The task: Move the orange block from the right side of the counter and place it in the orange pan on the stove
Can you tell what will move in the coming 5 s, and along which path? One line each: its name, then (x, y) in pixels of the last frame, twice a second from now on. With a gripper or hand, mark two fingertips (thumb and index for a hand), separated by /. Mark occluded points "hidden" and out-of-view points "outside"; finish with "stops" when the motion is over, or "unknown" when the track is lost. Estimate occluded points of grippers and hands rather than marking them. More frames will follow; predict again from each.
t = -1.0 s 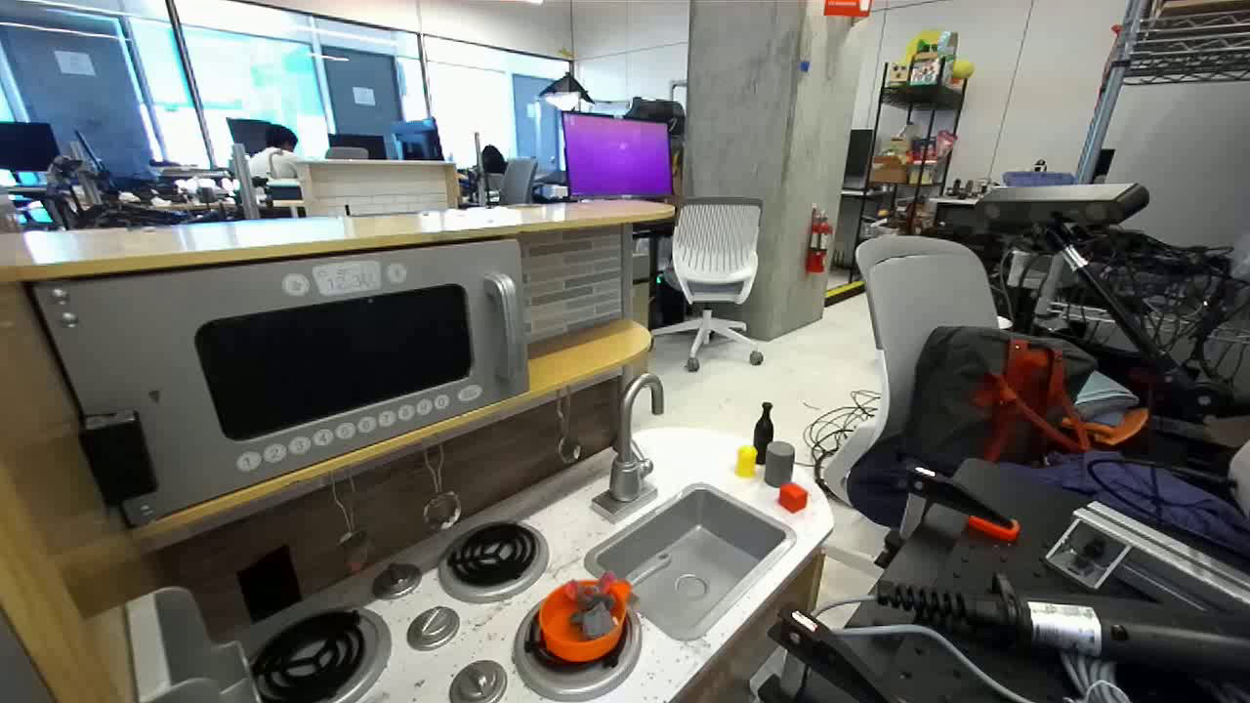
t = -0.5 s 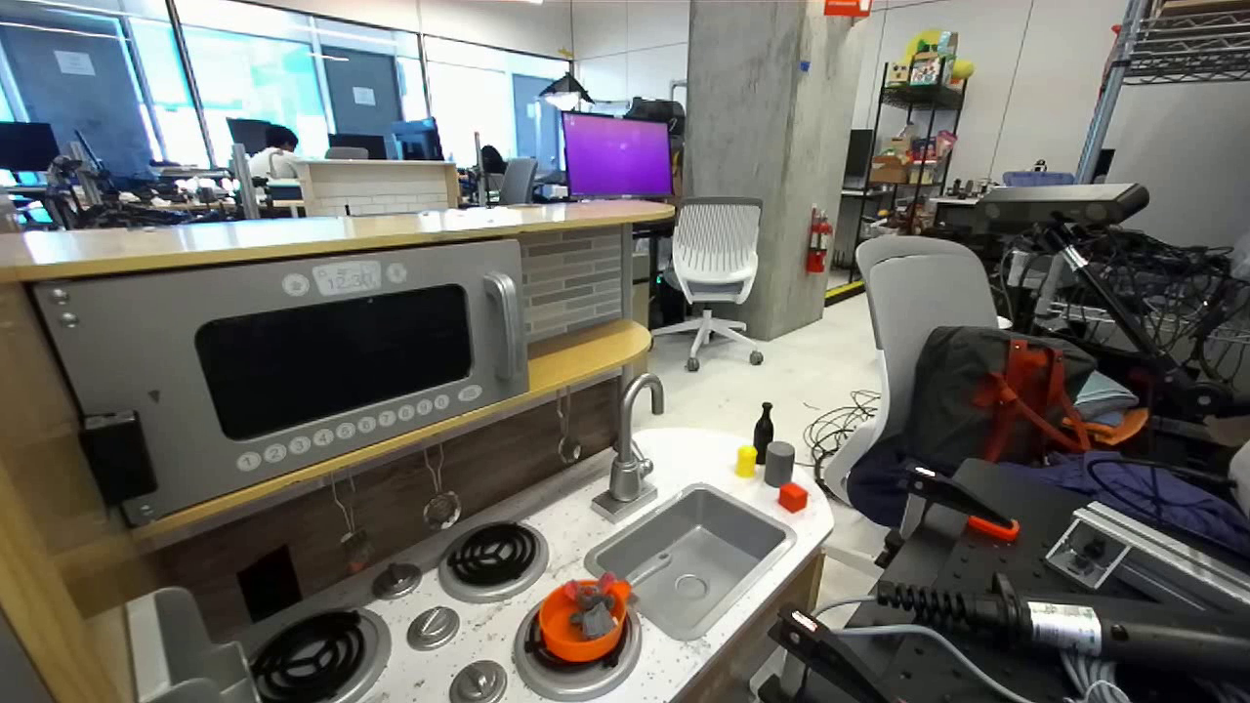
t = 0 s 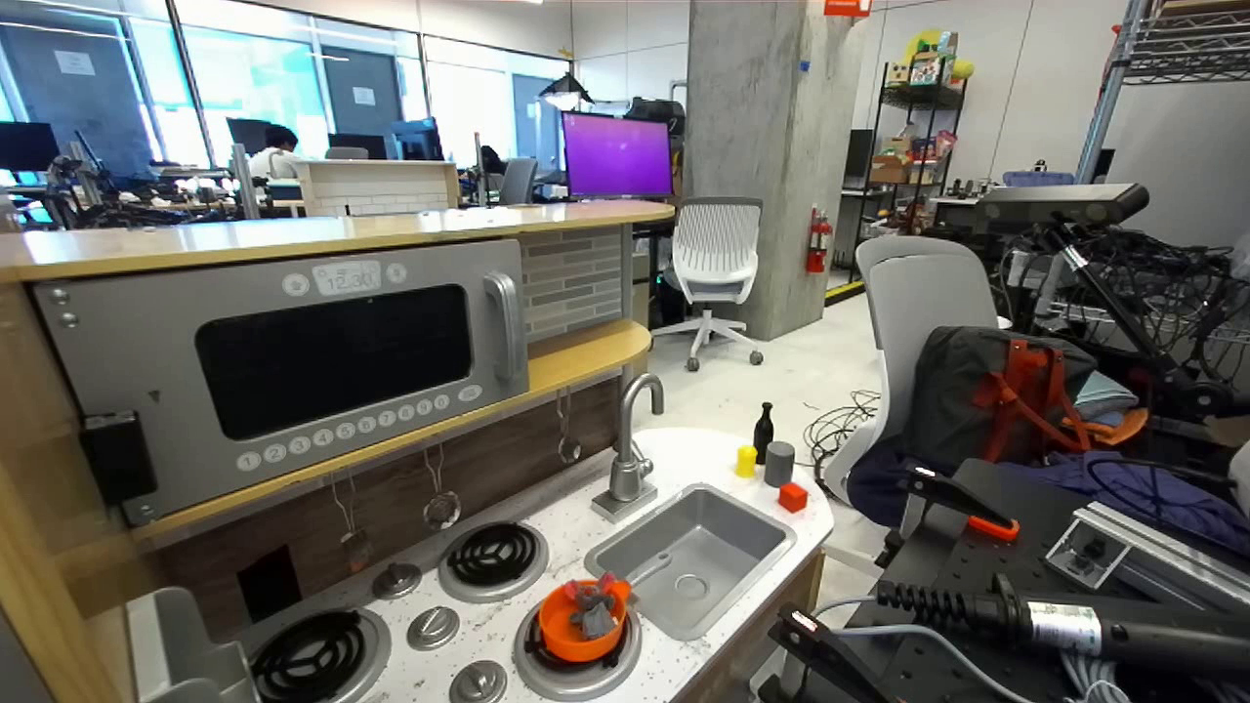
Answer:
human hand: outside outside outside outside outside outside (1231, 387)/(1207, 422) (1225, 422)/(1202, 433) (1201, 420)/(1182, 428) (1214, 419)/(1193, 425) (1226, 418)/(1205, 422)
gripper: outside outside (871, 57)/(781, 16) (905, 137)/(850, 120) (876, 260)/(826, 259) (842, 366)/(799, 380) (847, 416)/(810, 439) (842, 445)/(807, 471) (823, 468)/(790, 495) (815, 488)/(783, 516) (802, 507)/(788, 522)

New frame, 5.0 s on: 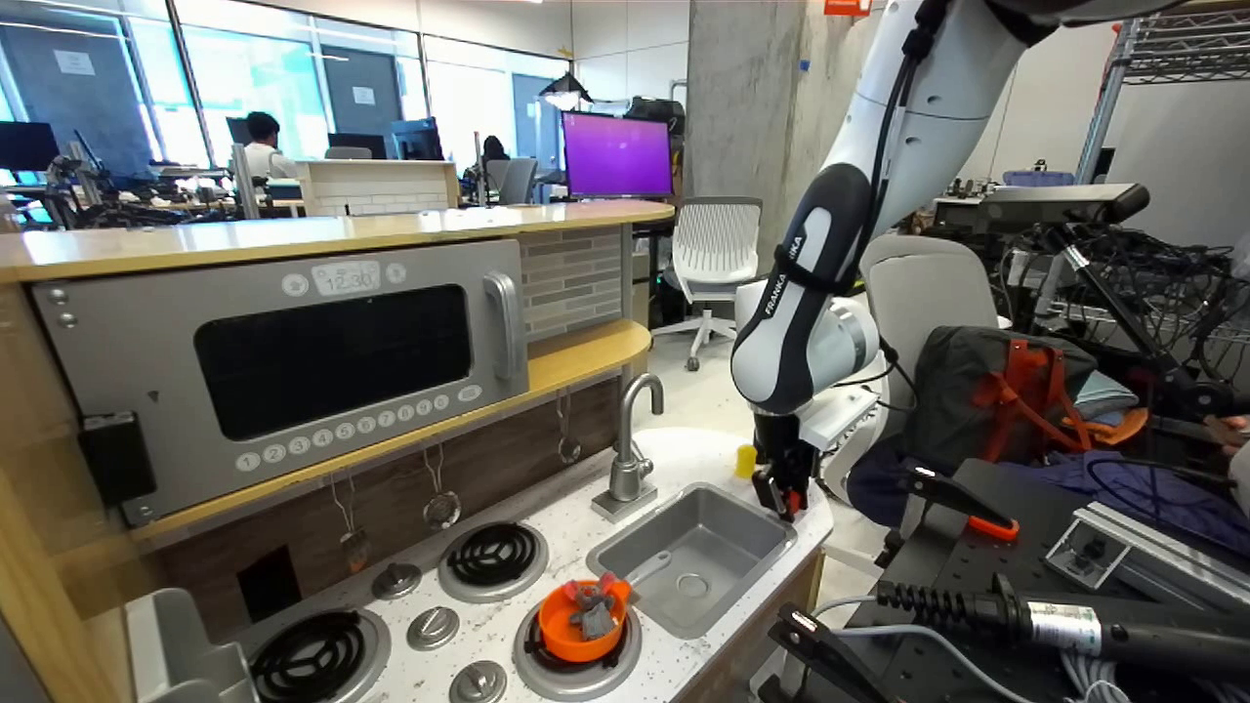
orange block: (791, 498) (784, 488) (768, 480) (717, 494) (668, 525) (634, 537) (622, 561) (614, 589) (599, 603) stops
human hand: (1226, 418)/(1205, 422) outside outside outside outside outside outside (1223, 434)/(1198, 463) (1219, 444)/(1192, 467) (1215, 451)/(1187, 469) outside
gripper: (802, 507)/(788, 522) (795, 496)/(784, 509) (785, 480)/(776, 495) (740, 493)/(732, 510) (689, 522)/(681, 542) (652, 532)/(648, 555) (635, 555)/(639, 579) (630, 585)/(638, 609) (608, 590)/(615, 614) (600, 579)/(609, 624) (619, 568)/(628, 628)

